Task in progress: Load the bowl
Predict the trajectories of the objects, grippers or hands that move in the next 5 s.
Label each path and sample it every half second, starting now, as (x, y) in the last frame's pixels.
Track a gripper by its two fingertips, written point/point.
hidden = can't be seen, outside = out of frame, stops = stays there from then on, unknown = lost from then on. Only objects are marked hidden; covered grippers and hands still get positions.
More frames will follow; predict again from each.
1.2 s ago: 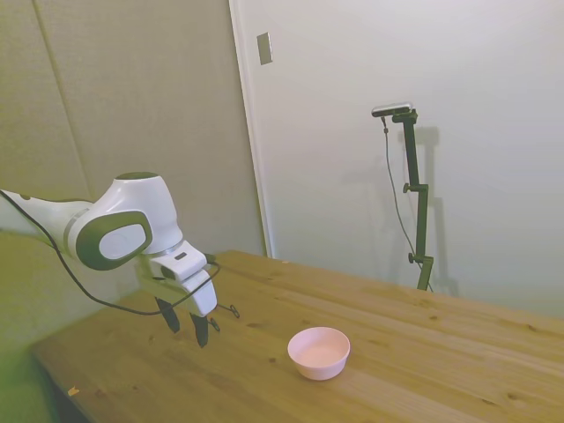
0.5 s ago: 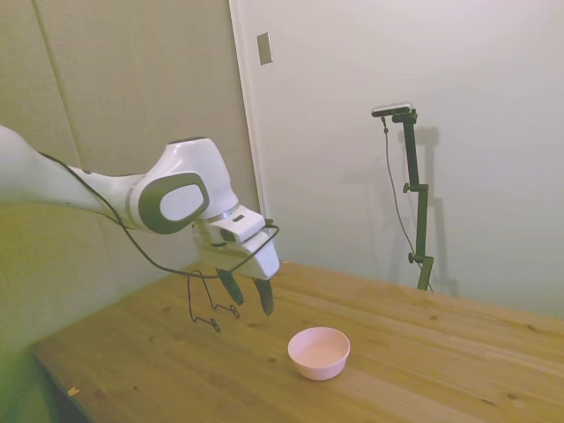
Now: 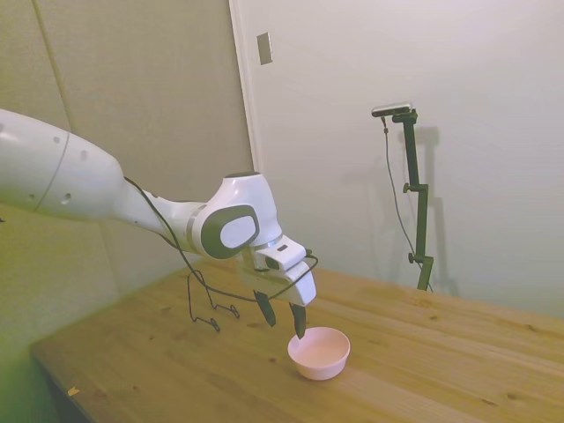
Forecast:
pink bowl: (319, 353) (319, 353) (319, 353) (323, 356) (316, 345) (285, 322) (244, 297) (216, 283) (210, 286) (211, 291) (212, 295)
robot gripper: (271, 327)/(300, 339) (284, 341)/(310, 355) (291, 346)/(310, 357) (299, 350)/(307, 356) (293, 335)/(296, 339) (263, 309)/(266, 312) (223, 283)/(225, 286) (196, 269)/(198, 271) (189, 271)/(191, 273) (191, 275)/(193, 277) (192, 278)/(194, 280)

